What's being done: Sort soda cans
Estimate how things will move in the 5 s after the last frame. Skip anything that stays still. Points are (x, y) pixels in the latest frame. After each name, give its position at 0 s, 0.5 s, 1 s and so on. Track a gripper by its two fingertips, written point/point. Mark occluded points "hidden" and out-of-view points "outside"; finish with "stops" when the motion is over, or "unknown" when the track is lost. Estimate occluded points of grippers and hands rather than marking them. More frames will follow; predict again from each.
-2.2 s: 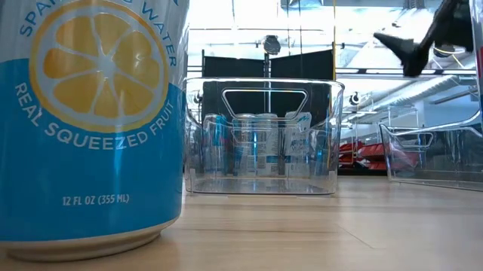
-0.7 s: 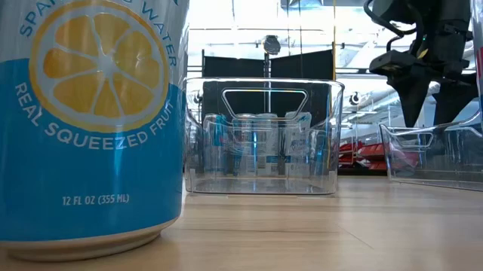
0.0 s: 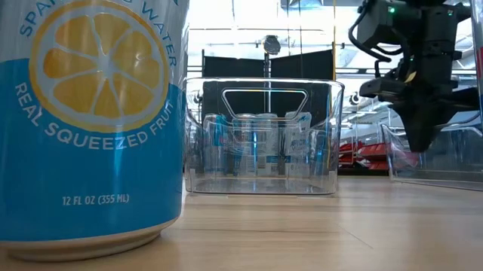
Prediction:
clear plastic bin: (445, 154) (424, 142) (419, 137) (414, 133) (410, 130) (410, 132) (413, 139) stops
robot's right gripper: (414, 153)/(417, 153) (374, 132)/(374, 132) (337, 132)/(337, 132) (321, 141)/(322, 141) (325, 141)/(325, 141) (319, 140)/(326, 141) (313, 118)/(325, 122) (350, 96)/(359, 100) (386, 61)/(391, 66) (361, 48)/(364, 52) (335, 44)/(336, 51)

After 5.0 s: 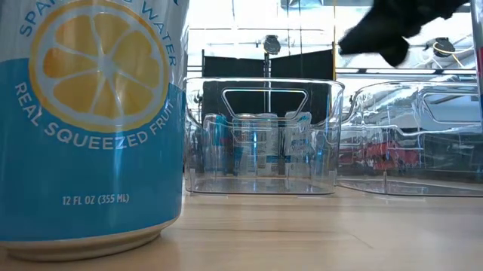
robot's left gripper: (87, 96)/(82, 94) (87, 96)/(83, 94) (88, 96)/(83, 94) (96, 91)/(92, 88) (96, 91)/(92, 88) (103, 87)/(102, 83) (110, 84)/(109, 79) (119, 78)/(118, 70) (118, 79)/(120, 69) (122, 14)/outside (70, 5)/outside
robot's right gripper: (335, 44)/(336, 51) (321, 40)/(323, 46) (322, 46)/(325, 53) (326, 55)/(335, 73) (321, 77)/(333, 94) (329, 109)/(336, 120) (332, 109)/(339, 124) stops

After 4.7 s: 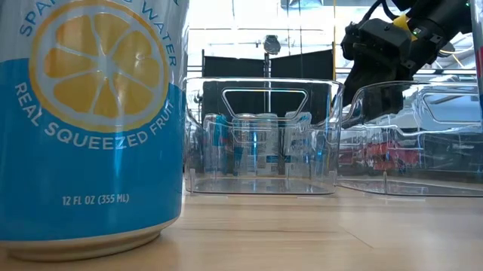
robot's left gripper: outside (30, 3)/outside outside outside outside outside outside outside outside outside outside

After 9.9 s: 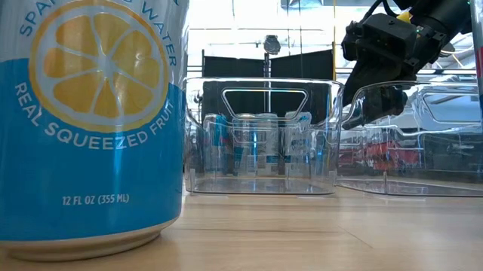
robot's left gripper: outside outside outside (90, 44)/(110, 31) (123, 81)/(136, 73) (108, 115)/(119, 112) (107, 125)/(119, 122) (108, 128)/(121, 125) (111, 128)/(124, 125) (111, 129)/(126, 126) (102, 109)/(116, 107)
robot's right gripper: (335, 106)/(343, 127) (335, 106)/(343, 127) (335, 106)/(343, 127) (335, 106)/(343, 127) (335, 106)/(343, 127) (335, 106)/(343, 127) (335, 106)/(343, 127) (335, 107)/(341, 126) (334, 105)/(340, 125) (334, 105)/(340, 125) (320, 64)/(328, 92)

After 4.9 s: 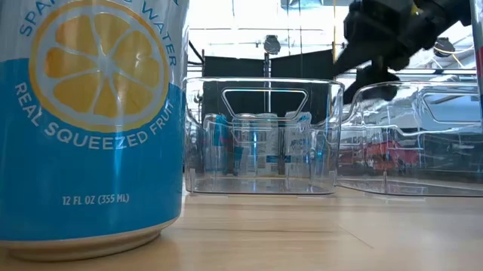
robot's left gripper: (104, 114)/(119, 110) (98, 105)/(109, 106) (97, 84)/(107, 73) (93, 61)/(105, 43) (106, 53)/(115, 30) stops
robot's right gripper: (326, 76)/(332, 103) (275, 2)/(287, 31) (246, 65)/(268, 76) (238, 97)/(261, 104) (239, 112)/(262, 117) (234, 119)/(257, 123) (237, 112)/(260, 117) (232, 112)/(255, 117) (233, 118)/(255, 122) (233, 121)/(254, 123) (236, 121)/(251, 123)

